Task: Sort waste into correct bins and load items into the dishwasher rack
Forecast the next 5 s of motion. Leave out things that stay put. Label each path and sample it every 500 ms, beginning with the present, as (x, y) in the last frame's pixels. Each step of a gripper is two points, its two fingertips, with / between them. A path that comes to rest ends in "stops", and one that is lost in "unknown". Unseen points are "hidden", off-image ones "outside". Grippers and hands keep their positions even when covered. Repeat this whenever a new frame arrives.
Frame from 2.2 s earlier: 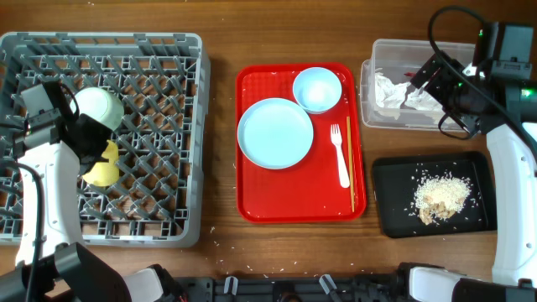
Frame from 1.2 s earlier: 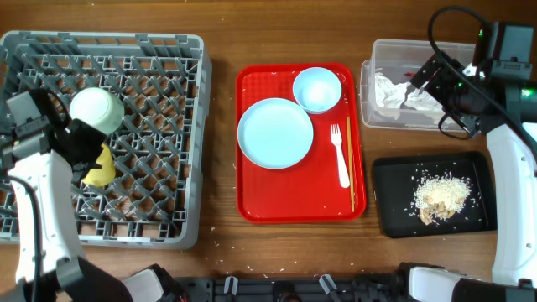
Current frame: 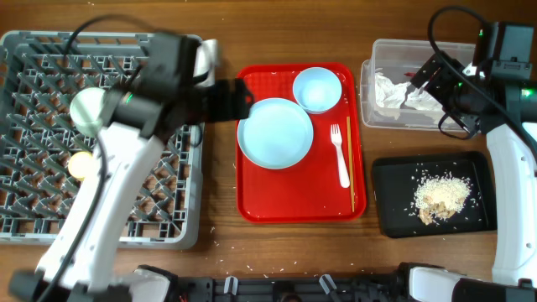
light blue bowl: (317, 90) (317, 90) (317, 90) (317, 90) hidden (141, 39) (127, 48) (113, 57) (103, 66) (95, 76) (88, 84)
robot's left gripper: (210, 106)/(249, 101) (299, 68)/(328, 83) (336, 92)/(354, 113) (336, 105)/(339, 109) (340, 83)/(340, 83) (106, 35)/(106, 35) (83, 31)/(83, 31) (100, 40)/(100, 40) (99, 43)/(99, 43) (92, 46)/(92, 46) (45, 71)/(44, 60)

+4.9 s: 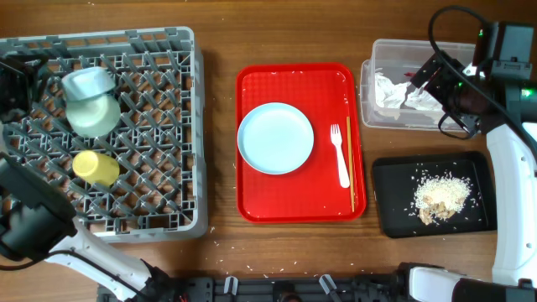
robot's left gripper: (48, 71)/(48, 57) (91, 62)/(91, 62) (77, 103)/(77, 103) (72, 97)/(72, 97) (79, 95)/(79, 95) (119, 81)/(148, 55) (97, 94)/(124, 63) (84, 114)/(95, 77) (89, 100)/(97, 70) (86, 103)/(91, 73) (88, 94)/(90, 75)

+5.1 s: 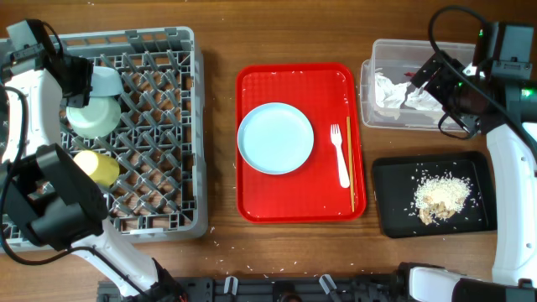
light blue bowl: (98, 82) (98, 65) (97, 57) (96, 50) (99, 60) (100, 62) (100, 65) (100, 66) (98, 62) stops
robot's left gripper: (87, 93)/(90, 75) (85, 77)/(86, 59) (78, 50)/(80, 32) (86, 63)/(88, 45) (69, 86)/(76, 59) (101, 31)/(106, 23) (97, 52)/(102, 47) (96, 45)/(107, 32) (261, 111)/(289, 111) (298, 142)/(321, 143) (311, 149)/(311, 149)

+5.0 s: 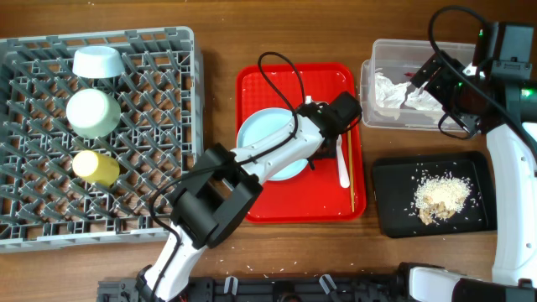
light blue plate: (274, 144) (256, 106) (172, 60) (177, 63) (182, 67) (187, 71) stops
white plastic fork: (340, 156) (334, 157) (334, 157) (334, 157) (334, 157) (334, 157) (334, 157) (326, 159) (267, 142) (207, 126) (159, 113)
robot's left gripper: (311, 149)/(311, 149) (292, 90)/(292, 90) (176, 40)/(176, 40) (165, 57)/(178, 38) (170, 64)/(196, 52) (312, 131)/(339, 130) (319, 146)/(338, 144) (319, 151)/(326, 150) (318, 158)/(320, 157) (294, 135)/(294, 135) (147, 87)/(147, 87)

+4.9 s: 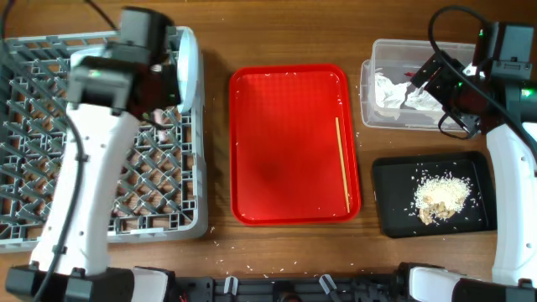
wooden chopstick: (342, 164) (342, 164) (342, 164) (342, 164) (342, 164) (342, 164) (335, 162) (323, 158) (284, 147) (228, 132) (172, 116)
robot's left gripper: (158, 91)/(158, 91) (149, 76)/(149, 76) (135, 76)/(174, 73) (201, 74)/(234, 67) (312, 130)/(346, 126) (324, 143)/(348, 140) (323, 144)/(334, 144) (319, 149)/(319, 149) (224, 78)/(224, 78) (136, 71)/(137, 71) (139, 78)/(175, 76)

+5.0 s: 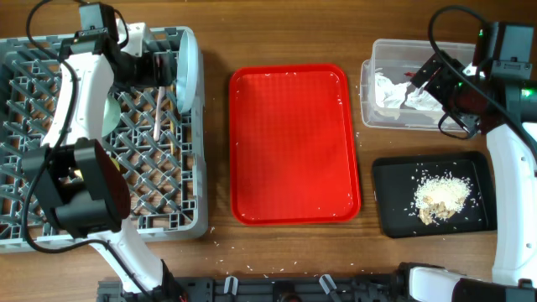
robot's left gripper: (139, 78)/(175, 76) (110, 81)/(156, 68) (140, 150)/(181, 140) (149, 188)/(191, 184) (177, 162)/(215, 171) (162, 156)/(200, 161) (149, 160)/(189, 159) stops
robot's right gripper: (420, 74)/(455, 105) (420, 74)/(455, 105) (420, 74)/(455, 105) (420, 74)/(455, 105) (420, 74)/(455, 105) (420, 74)/(455, 105) (420, 74)/(455, 105) (420, 74)/(455, 105) (420, 74)/(455, 105) (418, 56)/(458, 82) (386, 123)/(431, 124)

